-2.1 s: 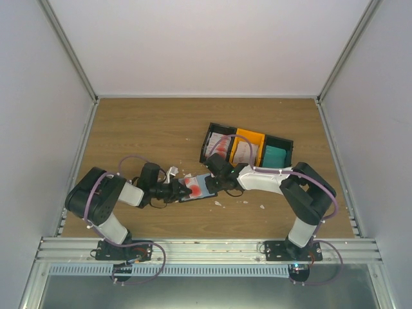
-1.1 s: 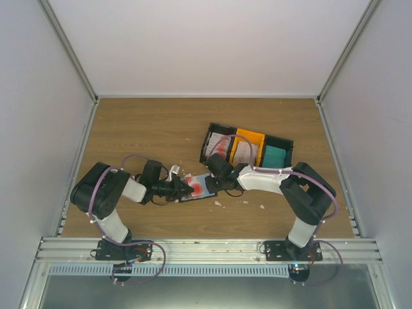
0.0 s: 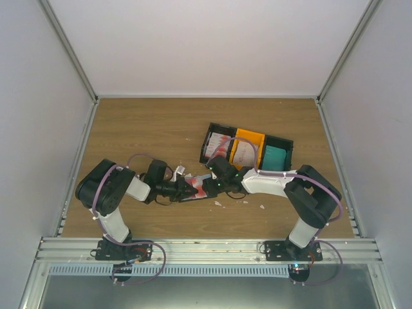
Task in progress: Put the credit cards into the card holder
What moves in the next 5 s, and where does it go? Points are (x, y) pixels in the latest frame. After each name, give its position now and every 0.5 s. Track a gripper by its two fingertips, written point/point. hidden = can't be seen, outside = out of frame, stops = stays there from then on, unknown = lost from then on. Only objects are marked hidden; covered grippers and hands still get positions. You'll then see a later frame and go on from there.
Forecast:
red and white credit card: (198, 187) (200, 187) (202, 187) (205, 187) stops
robot's left gripper: (197, 192)/(197, 192) (200, 191)/(201, 191) (200, 192)/(203, 190) (192, 191)/(199, 189) (196, 182)/(204, 180) (199, 182)/(205, 181) (194, 175)/(204, 175) (176, 173)/(195, 172) (178, 179)/(190, 178) (175, 186)/(186, 183) (176, 188)/(180, 187)
robot's right gripper: (203, 188)/(215, 185) (203, 189)/(216, 186) (205, 188)/(218, 185) (208, 186)/(219, 184) (209, 185)/(222, 183) (207, 185)/(218, 183) (212, 179)/(224, 178) (220, 171)/(235, 171) (209, 178)/(222, 178) (210, 180)/(223, 181) (208, 182)/(221, 182)

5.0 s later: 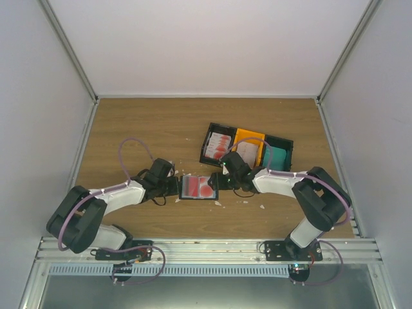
black card holder: (198, 187) (199, 187) (200, 186) (205, 189) (208, 191) (208, 191) (208, 191) (209, 190) (208, 187) (202, 176) (197, 158)
robot's left gripper: (177, 187)/(180, 187) (179, 184)/(180, 184) (186, 179)/(186, 179) (203, 186)/(204, 186) (211, 186)/(215, 187) (205, 180)/(213, 181) (188, 191)/(199, 190) (197, 192)/(204, 190) (205, 190)/(205, 189) (197, 176)/(198, 177) (189, 159)/(190, 160)
robot's right gripper: (209, 183)/(221, 182) (207, 182)/(219, 181) (211, 181)/(224, 181) (217, 179)/(230, 180) (219, 176)/(233, 178) (212, 175)/(223, 174) (205, 185)/(212, 184) (207, 184)/(215, 183) (206, 183)/(215, 181) (206, 172)/(217, 171) (210, 156)/(222, 159)

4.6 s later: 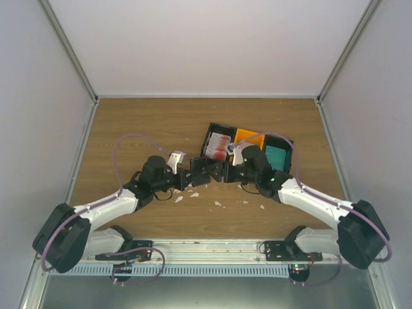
black card holder: (200, 172) (195, 153) (197, 142) (201, 138) (203, 135) (203, 128) (202, 128) (202, 131) (197, 139) (199, 146) (210, 176)
robot's left gripper: (195, 173)/(196, 174) (187, 152)/(189, 154) (190, 144)/(191, 146) (193, 139)/(194, 141) (193, 135)/(198, 141) (171, 121)/(195, 145) (180, 127)/(190, 142) (189, 133)/(192, 139) (195, 144)/(198, 147) (198, 152)/(198, 152) (207, 182)/(208, 182)
robot's right gripper: (207, 169)/(218, 168) (210, 153)/(220, 156) (212, 136)/(216, 139) (209, 134)/(219, 139) (205, 138)/(206, 140) (205, 130)/(207, 130) (201, 135)/(201, 133) (203, 137)/(204, 135) (200, 144)/(200, 142) (204, 147)/(209, 141) (222, 150)/(238, 149)

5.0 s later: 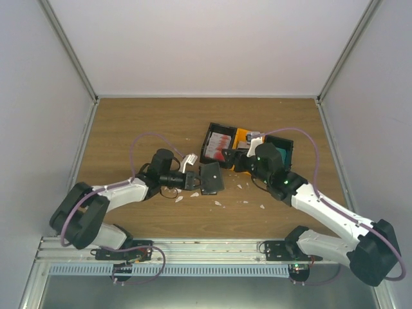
black card holder: (211, 178) (210, 189) (207, 189) (204, 189) (203, 189) (204, 190) (204, 191) (204, 191) (203, 191) (205, 193) (208, 195)
robot's left gripper: (207, 183)/(208, 183) (205, 193)/(209, 192) (192, 186)/(201, 187) (194, 186)/(200, 187) (195, 187)/(198, 187) (195, 188)/(200, 188) (195, 189)/(199, 189) (197, 189)/(198, 189) (197, 189)/(198, 189) (195, 193)/(200, 194) (198, 204)/(203, 204)
robot's right gripper: (223, 151)/(238, 150) (222, 161)/(238, 160) (222, 174)/(229, 174) (214, 189)/(221, 188) (207, 192)/(216, 188) (213, 189)/(221, 185) (216, 194)/(222, 190) (213, 196)/(221, 191) (214, 190)/(222, 186) (221, 179)/(234, 177) (211, 179)/(225, 177)

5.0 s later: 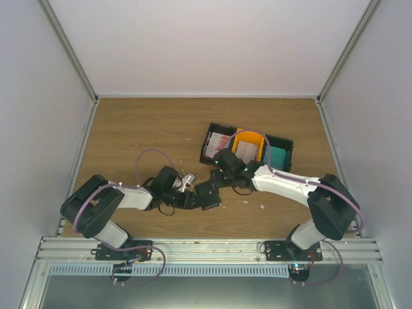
robot's left gripper: (199, 204)/(203, 204) (192, 196)/(199, 196) (190, 194)/(197, 192) (190, 194)/(196, 193) (189, 195)/(196, 194) (189, 196)/(196, 194) (193, 195)/(198, 195) stops
robot's right gripper: (211, 179)/(225, 177) (209, 187)/(219, 183) (218, 185)/(221, 183) (217, 184)/(222, 183) (218, 184)/(222, 183) (217, 184)/(218, 184) (212, 186)/(213, 186) (208, 188)/(208, 188) stops

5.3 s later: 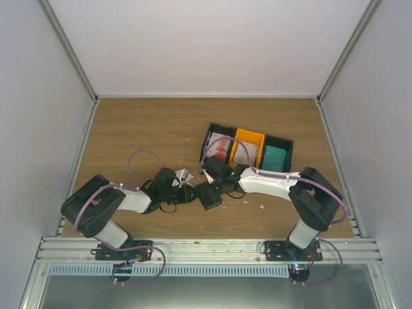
robot's right gripper: (209, 191)/(209, 190) (207, 192)/(207, 192) (206, 195)/(206, 195) (208, 194)/(209, 193) (203, 188)/(208, 186) (216, 193)/(219, 192) (214, 193)/(217, 191) (213, 193)/(215, 192) (212, 193)/(213, 192) (213, 194)/(215, 193) (215, 195)/(216, 195)

